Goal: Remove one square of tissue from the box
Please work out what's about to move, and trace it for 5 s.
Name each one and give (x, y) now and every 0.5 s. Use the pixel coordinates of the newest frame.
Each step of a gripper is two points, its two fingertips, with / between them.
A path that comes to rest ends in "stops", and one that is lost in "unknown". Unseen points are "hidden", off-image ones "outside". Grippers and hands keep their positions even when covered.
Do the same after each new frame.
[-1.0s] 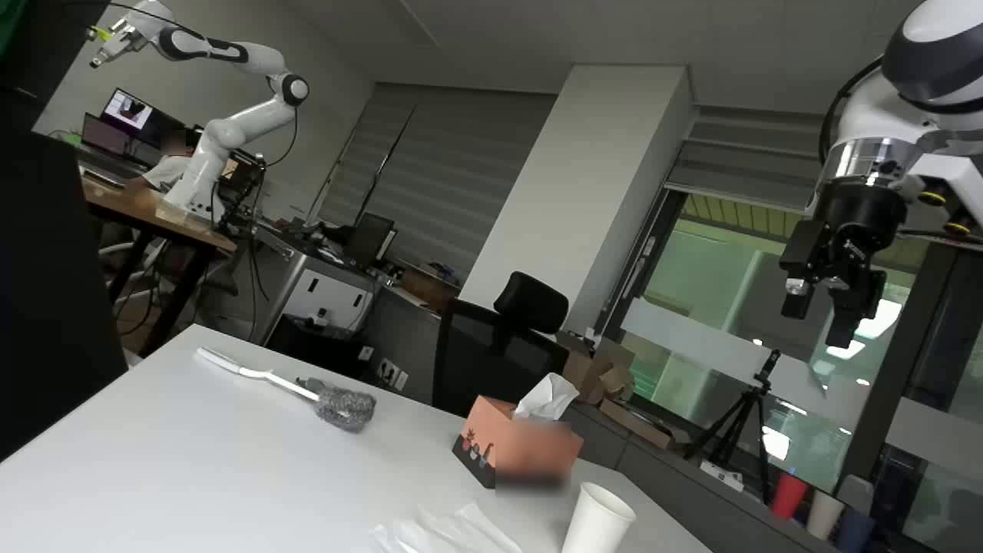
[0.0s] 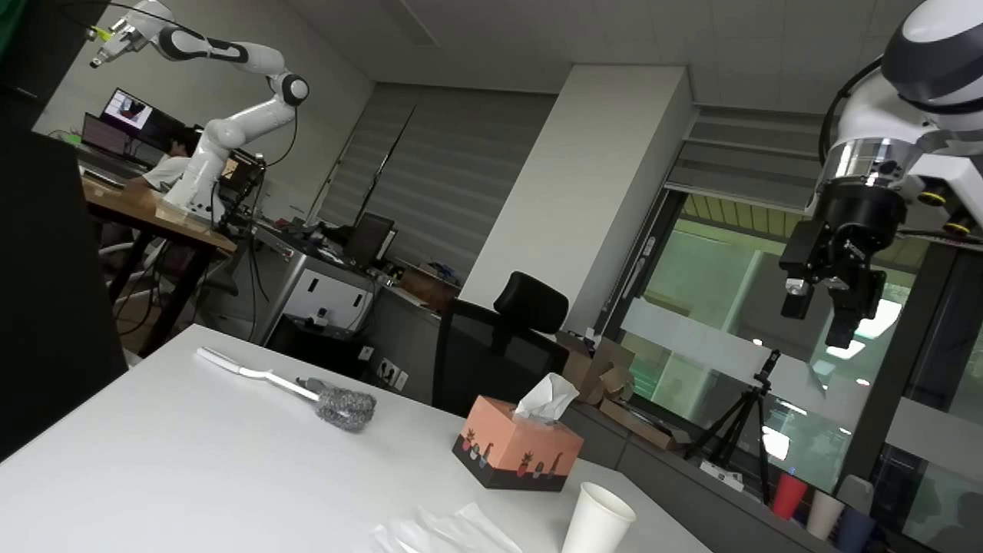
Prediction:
gripper: (833, 344)/(794, 317) (815, 349)/(775, 324) (737, 370)/(697, 352) (692, 377)/(651, 357) (657, 381)/(617, 359) (658, 381)/(618, 359) (634, 387)/(598, 362) (587, 403)/(556, 378) (567, 398)/(553, 386) (568, 383)/(567, 383) (582, 338)/(581, 338)

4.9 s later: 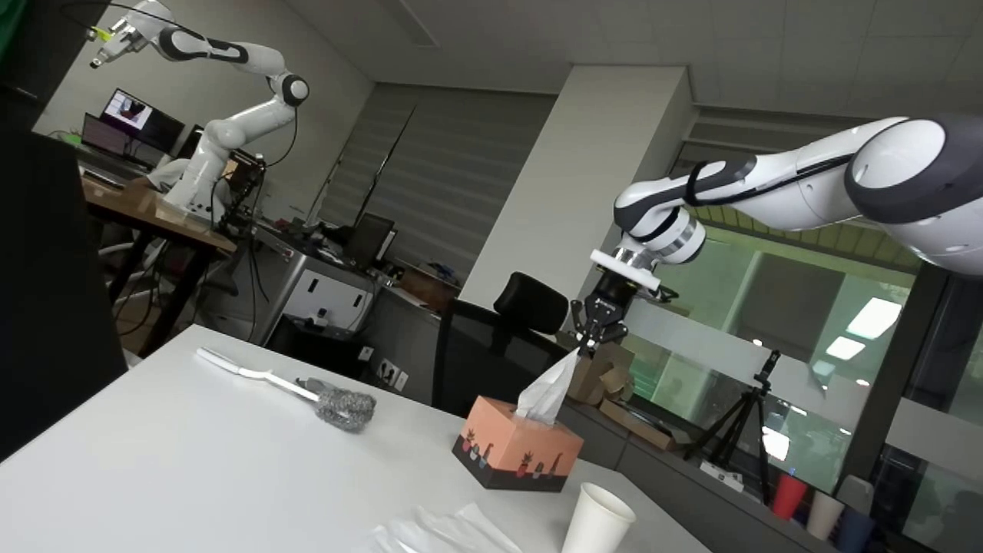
white tissue sheet: (547, 392) (561, 360) (564, 395) (586, 436) (632, 473) (627, 486) (618, 507) (587, 532) (544, 545) (525, 545) (518, 544)
gripper: (578, 354)/(578, 353) (585, 298)/(585, 298) (576, 323)/(576, 323) (626, 354)/(626, 354) (654, 396)/(653, 396) (651, 403)/(650, 403) (646, 418)/(646, 417) (619, 496)/(619, 496) (512, 548)/(512, 548) (468, 536)/(459, 537) (477, 457)/(445, 457)

